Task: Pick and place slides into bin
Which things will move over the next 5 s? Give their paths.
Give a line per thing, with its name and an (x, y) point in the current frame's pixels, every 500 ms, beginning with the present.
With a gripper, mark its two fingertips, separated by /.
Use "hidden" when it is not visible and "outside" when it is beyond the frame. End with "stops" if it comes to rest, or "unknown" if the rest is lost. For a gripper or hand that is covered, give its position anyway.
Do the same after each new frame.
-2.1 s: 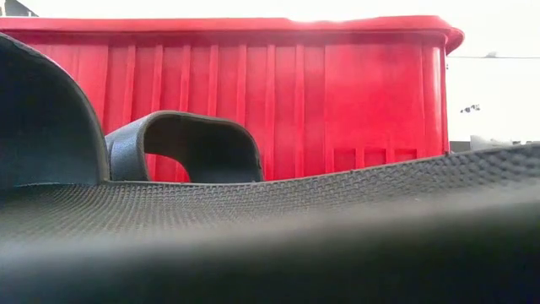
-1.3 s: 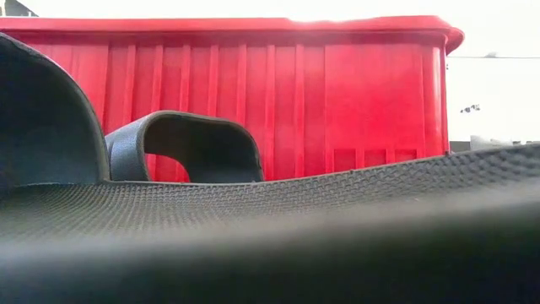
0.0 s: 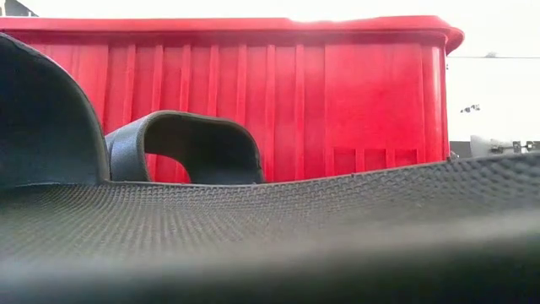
robot gripper: outside outside outside outside outside outside (274, 38)/(283, 41) (259, 79)/(267, 82) (245, 124)/(253, 128) (238, 154)/(246, 159) (236, 160)/(245, 165)

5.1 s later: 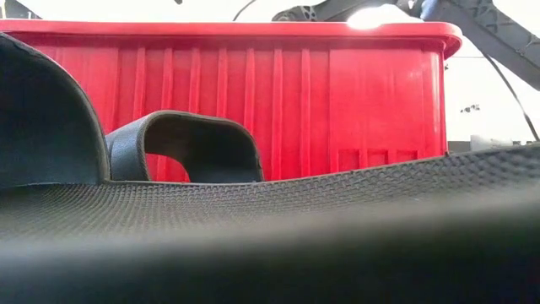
robot gripper: (236, 160)/(245, 165) (237, 160)/(247, 165) (238, 160)/(250, 165) (238, 160)/(252, 165) (236, 159)/(251, 164) (242, 132)/(257, 138) (251, 97)/(267, 103) outside outside outside (257, 40)/(278, 61)

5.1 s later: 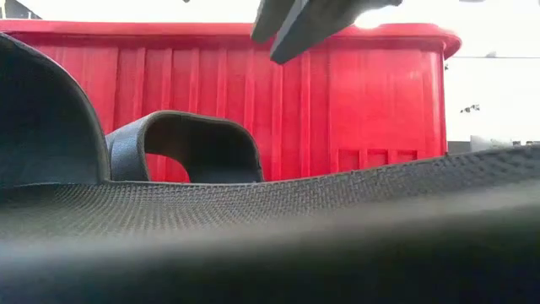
robot gripper: (257, 40)/(278, 61) (210, 7)/(223, 21) (190, 37)/(207, 52) (192, 90)/(212, 111) (189, 99)/(207, 119) (199, 96)/(218, 117) (174, 93)/(191, 111) (179, 100)/(195, 119) (188, 111)/(209, 130) (181, 120)/(202, 139) (171, 129)/(190, 147)

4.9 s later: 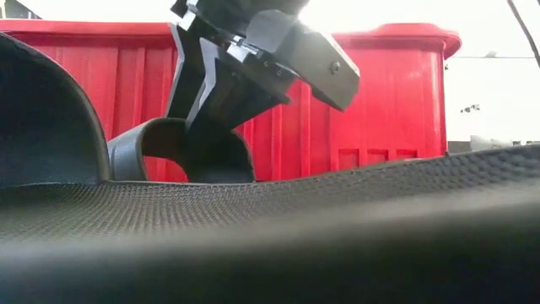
black slide sandal: (221, 169) (224, 166) (240, 149) (191, 73) hidden hidden hidden hidden hidden hidden hidden
robot gripper: (172, 127)/(193, 147) (171, 129)/(182, 141) (174, 121)/(181, 130) outside outside outside outside outside outside (308, 114)/(315, 118) (311, 134)/(318, 138)

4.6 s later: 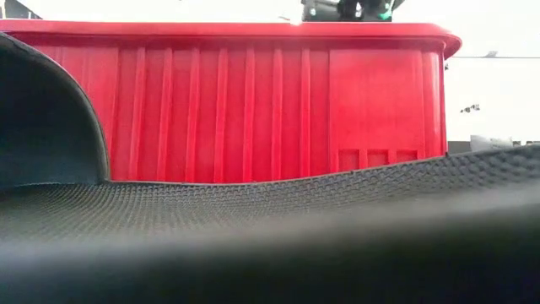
robot gripper: (310, 121)/(317, 125) (312, 138)/(318, 142) (312, 148)/(319, 152) (312, 148)/(319, 152) (311, 145)/(321, 150) (310, 139)/(324, 145) (310, 133)/(326, 138) (310, 126)/(328, 131) (312, 118)/(331, 123) (315, 109)/(334, 115) (339, 84)/(358, 90)

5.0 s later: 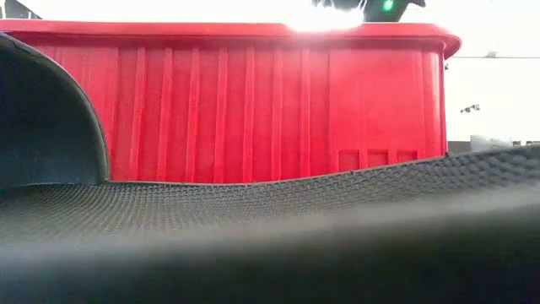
robot gripper: (339, 84)/(358, 90) (342, 45)/(359, 52) outside outside outside outside outside outside (69, 30)/(105, 0) (48, 62)/(74, 7) (14, 114)/(21, 19)

